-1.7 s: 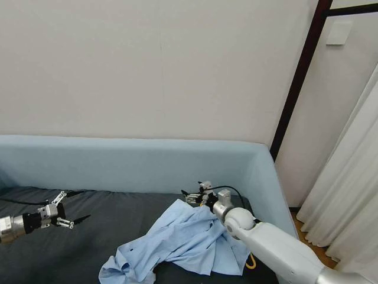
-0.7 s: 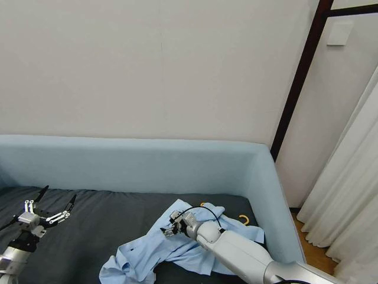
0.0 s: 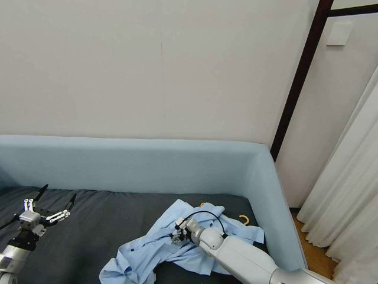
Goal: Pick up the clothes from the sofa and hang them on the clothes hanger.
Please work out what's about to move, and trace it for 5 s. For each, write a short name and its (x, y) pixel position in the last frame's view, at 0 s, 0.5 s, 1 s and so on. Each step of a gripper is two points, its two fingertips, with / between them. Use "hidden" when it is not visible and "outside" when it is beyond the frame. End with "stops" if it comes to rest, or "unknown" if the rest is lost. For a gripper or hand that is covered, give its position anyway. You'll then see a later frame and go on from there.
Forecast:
light blue shirt: (180, 243) (180, 243) (179, 243) (186, 220) (195, 195) (196, 185) (191, 183) stops
robot's left gripper: (48, 187)/(74, 196) (48, 187)/(74, 196) (48, 189)/(74, 198) (73, 195)/(95, 206) (123, 202)/(140, 204) (154, 193)/(165, 187) (164, 203)/(175, 197) (169, 211)/(181, 207) (149, 207)/(161, 202) (153, 209)/(160, 199) (169, 211)/(177, 201)
robot's right gripper: (182, 221)/(171, 233) (175, 228)/(171, 233) (171, 223)/(171, 223) (172, 165)/(172, 166) (197, 123)/(197, 123) (192, 130)/(192, 130) (192, 128)/(192, 128) (194, 124)/(194, 124) (195, 124)/(195, 124) (194, 126)/(194, 126) (190, 126)/(190, 126)

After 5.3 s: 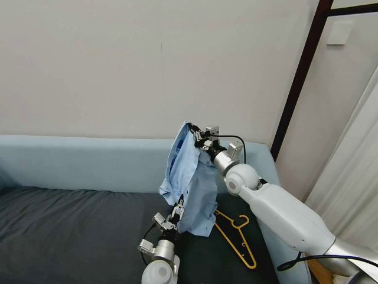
light blue shirt: (190, 181) (191, 181) (190, 183) (189, 185) (183, 187) (172, 190) (161, 196) (159, 210) (155, 225) (153, 233) (154, 233)
robot's left gripper: (176, 204)/(181, 196) (179, 206)/(184, 198) (182, 203)/(185, 199) (175, 198)/(175, 198) (153, 153)/(153, 153) (137, 143)/(137, 143) (134, 138)/(134, 138) (132, 145)/(132, 145) (116, 225)/(116, 225) (123, 241)/(123, 241) (128, 241)/(128, 242)
robot's right gripper: (190, 124)/(190, 124) (193, 124)/(193, 124) (194, 124)/(194, 124) (199, 127)/(199, 127) (206, 151)/(206, 151) (201, 158)/(201, 158) (203, 159)/(197, 160) (207, 174)/(200, 176) (212, 188)/(196, 192) (203, 197)/(189, 208) (182, 195)/(171, 208)

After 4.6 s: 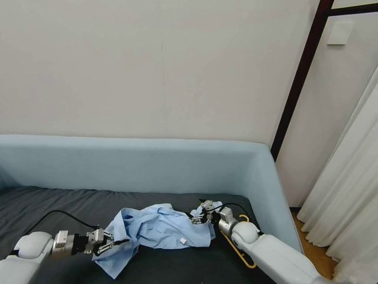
light blue shirt: (154, 233) (154, 233) (154, 233) (154, 233) (156, 225) (163, 211) (173, 206) (176, 216) (177, 222) stops
robot's left gripper: (127, 239)/(127, 239) (127, 241)/(127, 241) (128, 235)/(128, 235) (125, 233)/(125, 233) (121, 222)/(121, 222) (98, 154)/(98, 154) (117, 151)/(117, 151) (137, 204)/(137, 204) (138, 195)/(138, 196) (150, 190)/(150, 190) (146, 187)/(146, 187)
robot's right gripper: (200, 200)/(187, 211) (181, 196)/(170, 209) (184, 203)/(176, 212) (178, 212)/(177, 213) (182, 201)/(182, 201) (207, 134)/(206, 134) (223, 163)/(223, 163) (227, 229)/(227, 229) (233, 241)/(227, 245) (210, 233)/(195, 245) (199, 229)/(181, 235)

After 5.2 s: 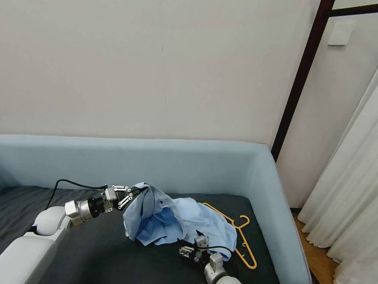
light blue shirt: (177, 221) (177, 221) (177, 219) (180, 204) (187, 170) (190, 176) (186, 180) (176, 175) (173, 195) (171, 214) (169, 228)
robot's left gripper: (145, 187)/(145, 187) (144, 186)/(144, 187) (145, 186)/(145, 186) (135, 152)/(135, 152) (119, 96)/(119, 97) (118, 121)/(118, 121) (105, 107)/(106, 107) (127, 115)/(127, 115) (142, 164)/(142, 164) (135, 160)/(135, 160) (135, 157)/(135, 157)
robot's right gripper: (197, 232)/(180, 238) (189, 234)/(182, 237) (191, 229)/(191, 229) (218, 173)/(218, 173) (247, 104)/(247, 104) (252, 107)/(252, 107) (254, 99)/(254, 99) (246, 122)/(245, 122) (234, 195)/(234, 195) (257, 225)/(247, 226) (265, 243)/(246, 247)

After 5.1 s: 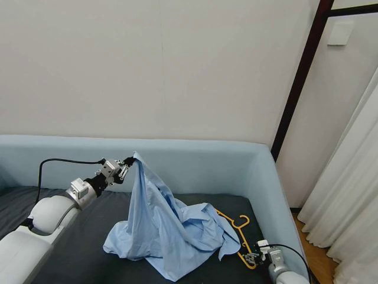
light blue shirt: (169, 228) (169, 227) (169, 227) (169, 227) (169, 226) (170, 226) (170, 225) (171, 221) (173, 218) (179, 214) (185, 206)
orange clothes hanger: (232, 233) (232, 233) (233, 234) (239, 224) (222, 167) (204, 197) (206, 196) (208, 189) (207, 182) (204, 179) (212, 172)
robot's left gripper: (136, 157)/(136, 157) (134, 155)/(134, 155) (135, 155)/(135, 155) (135, 154)/(135, 154) (139, 153)/(139, 153) (139, 151)/(139, 151) (143, 154)/(143, 154) (148, 153)/(148, 153) (164, 160)/(164, 160) (183, 185)/(183, 186) (175, 181)/(175, 181)
robot's right gripper: (265, 244)/(246, 249) (261, 252)/(245, 254) (255, 253)/(249, 254) (258, 243)/(257, 244) (248, 186)/(246, 187) (243, 218)/(242, 219) (238, 210)/(237, 211) (244, 209)/(243, 210) (242, 204)/(241, 204) (238, 199)/(237, 200) (246, 194)/(244, 195)

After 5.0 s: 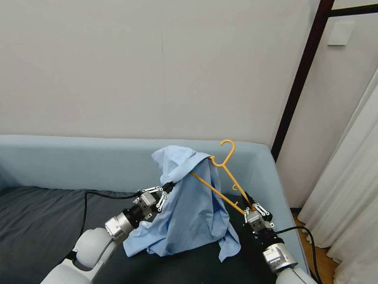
light blue shirt: (185, 206) (184, 204) (181, 201) (178, 199) (174, 204) (174, 204) (173, 204) (172, 203) (171, 201) (171, 202) (171, 205)
orange clothes hanger: (212, 172) (207, 171) (207, 167) (204, 164) (192, 168) stops
robot's left gripper: (175, 181)/(175, 181) (192, 196)/(192, 196) (165, 180)/(171, 186) (139, 165)/(154, 182) (128, 146)/(139, 167) (131, 157)/(135, 174) (131, 162)/(133, 167) (125, 164)/(125, 164) (113, 159)/(114, 161) (115, 127)/(117, 143) (165, 140)/(165, 161)
robot's right gripper: (246, 194)/(244, 195) (238, 195)/(236, 196) (240, 189)/(239, 190) (241, 185)/(240, 186) (231, 187)/(230, 188) (230, 188)/(229, 189) (230, 188)/(229, 189) (232, 188)/(231, 189) (231, 186)/(230, 187) stops

